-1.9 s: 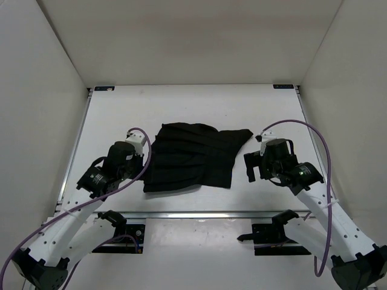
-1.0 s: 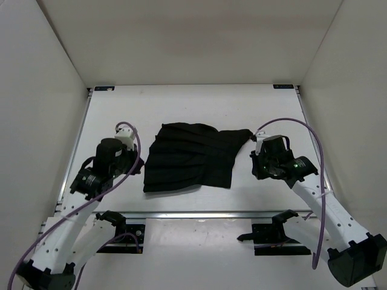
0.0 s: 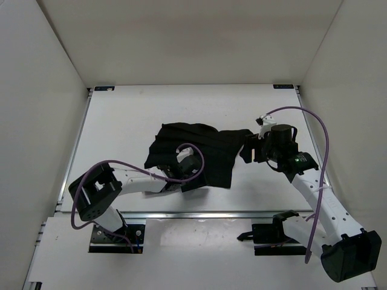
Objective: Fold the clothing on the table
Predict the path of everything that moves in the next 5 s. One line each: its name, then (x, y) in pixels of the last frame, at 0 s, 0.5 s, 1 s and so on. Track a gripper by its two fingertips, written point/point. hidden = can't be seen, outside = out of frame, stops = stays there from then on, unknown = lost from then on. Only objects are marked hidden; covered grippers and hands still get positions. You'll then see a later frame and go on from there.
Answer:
black pleated skirt: (191, 156) (175, 148) (164, 144) (165, 143) (166, 140) (168, 138) (159, 151) (154, 156) (153, 157) (163, 135) (171, 141)
robot's left gripper: (194, 187)/(209, 183) (172, 165)/(172, 165) (139, 163)/(152, 156) (138, 183)/(153, 175) (153, 175)/(153, 175) (151, 144)/(151, 144) (146, 132)/(146, 132) (150, 134)/(150, 134) (149, 136)/(149, 136) (146, 109)/(146, 109) (134, 102)/(134, 102)
robot's right gripper: (241, 153)/(253, 150) (244, 153)/(247, 153) (236, 160)/(239, 159) (229, 165)/(233, 165) (229, 167)/(234, 167) (215, 173)/(220, 176) (209, 174)/(214, 181) (178, 194)/(186, 190) (173, 200)/(177, 198) (196, 159)/(196, 159) (240, 115)/(240, 115)

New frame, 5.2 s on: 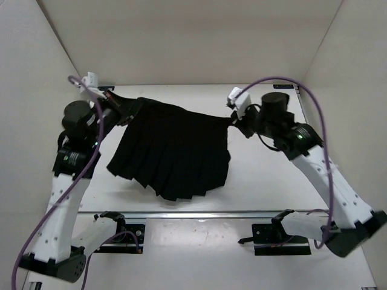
black pleated skirt: (174, 149) (193, 92) (189, 135) (193, 139) (193, 139) (194, 139) (191, 145) (190, 155) (193, 162) (193, 156) (193, 153)
robot's left gripper: (142, 100)/(142, 100) (137, 65)/(137, 65) (149, 170)/(153, 166) (146, 174)/(155, 168) (149, 175)/(159, 169) (157, 169)/(157, 169) (153, 161)/(153, 161) (147, 173)/(147, 173) (151, 162)/(151, 162) (153, 148)/(155, 146) (146, 138)/(155, 131)
robot's right gripper: (233, 121)/(233, 121) (236, 74)/(236, 74) (229, 160)/(232, 158) (233, 167)/(237, 167) (230, 171)/(236, 173) (230, 175)/(230, 175) (231, 164)/(232, 164) (241, 177)/(241, 177) (240, 164)/(241, 164) (235, 146)/(235, 147) (234, 132)/(239, 135)

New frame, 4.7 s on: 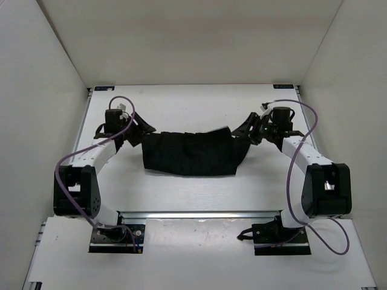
black pleated skirt: (193, 153) (193, 152) (193, 152) (197, 152) (203, 151) (201, 147) (195, 147) stops
robot's left gripper: (146, 138)/(155, 129) (148, 154)/(158, 148) (140, 170)/(151, 163) (143, 173)/(154, 165) (164, 168)/(164, 168) (175, 164)/(175, 164) (174, 163)/(174, 163) (172, 164)/(176, 161) (157, 163)/(163, 155) (144, 169)/(152, 162) (143, 177)/(158, 169)
robot's right gripper: (233, 133)/(237, 137) (234, 145)/(240, 148) (230, 164)/(239, 169) (229, 165)/(229, 165) (245, 164)/(245, 164) (217, 139)/(217, 139) (180, 151)/(180, 151) (171, 156)/(174, 155) (187, 137)/(187, 137) (174, 159)/(174, 159) (206, 146)/(207, 146)

